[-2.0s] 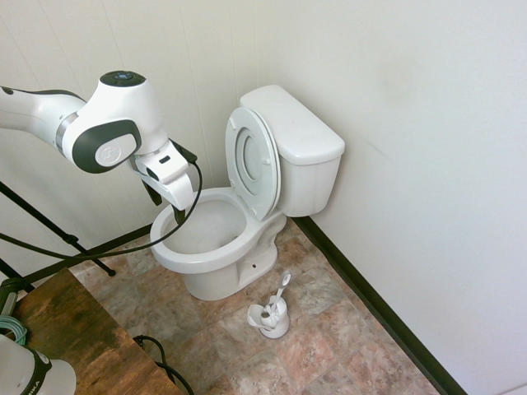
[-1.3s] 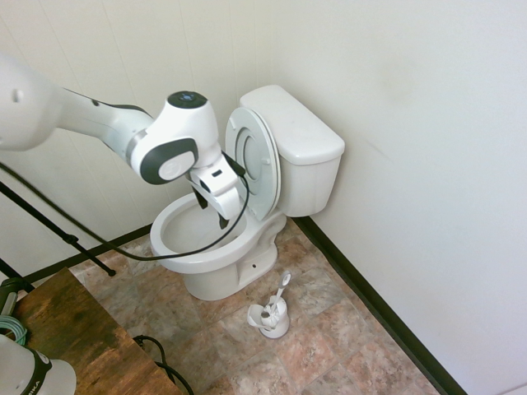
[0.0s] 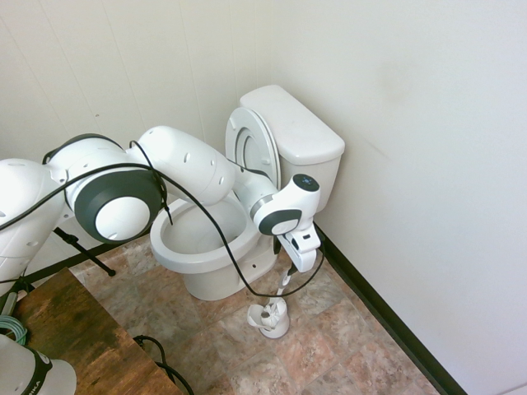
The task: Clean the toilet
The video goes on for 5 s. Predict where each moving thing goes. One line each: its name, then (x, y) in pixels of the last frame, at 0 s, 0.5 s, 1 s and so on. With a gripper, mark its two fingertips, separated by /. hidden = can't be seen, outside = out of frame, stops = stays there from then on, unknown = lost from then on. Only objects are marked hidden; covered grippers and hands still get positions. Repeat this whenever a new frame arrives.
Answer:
white toilet brush: (276, 300) (276, 300) (276, 300) (276, 300) (276, 299) (275, 298) (271, 297) (266, 288) (259, 271) (247, 235) (228, 199)
robot gripper: (276, 254)/(290, 275) (276, 267)/(288, 288) (275, 270)/(286, 291) (275, 270)/(284, 288) (277, 274)/(282, 284) (279, 276)/(282, 281) (272, 276)/(275, 281) (263, 264)/(267, 269) (251, 242)/(256, 247) (234, 204)/(239, 209) (210, 165)/(215, 169)

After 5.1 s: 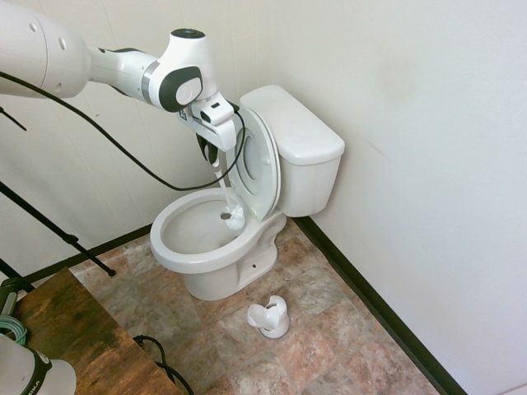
white toilet brush: (226, 194) (219, 197) (225, 207) (222, 207) (215, 210) (205, 216) (208, 225) (221, 226) (232, 220) (232, 209) (225, 201)
robot gripper: (207, 160)/(212, 164) (202, 169)/(207, 174) (211, 181)/(215, 185) (211, 180)/(216, 183) (201, 185)/(206, 188) (186, 192)/(191, 196) (188, 209)/(193, 212) (205, 210)/(210, 214) (223, 198)/(228, 201) (223, 183)/(227, 186) (216, 171)/(221, 175)

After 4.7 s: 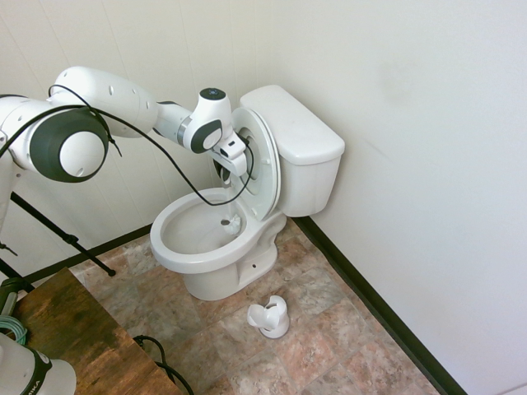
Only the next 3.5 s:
white toilet brush: (231, 205) (222, 199) (215, 197) (228, 215) (245, 255) (253, 276) (262, 285) (272, 293)
robot gripper: (221, 178)/(225, 181) (214, 167)/(219, 171) (206, 163)/(211, 168) (220, 182)/(225, 187) (241, 222)/(246, 227) (254, 246)/(259, 251) (265, 258)/(269, 263) (275, 268)/(279, 273)

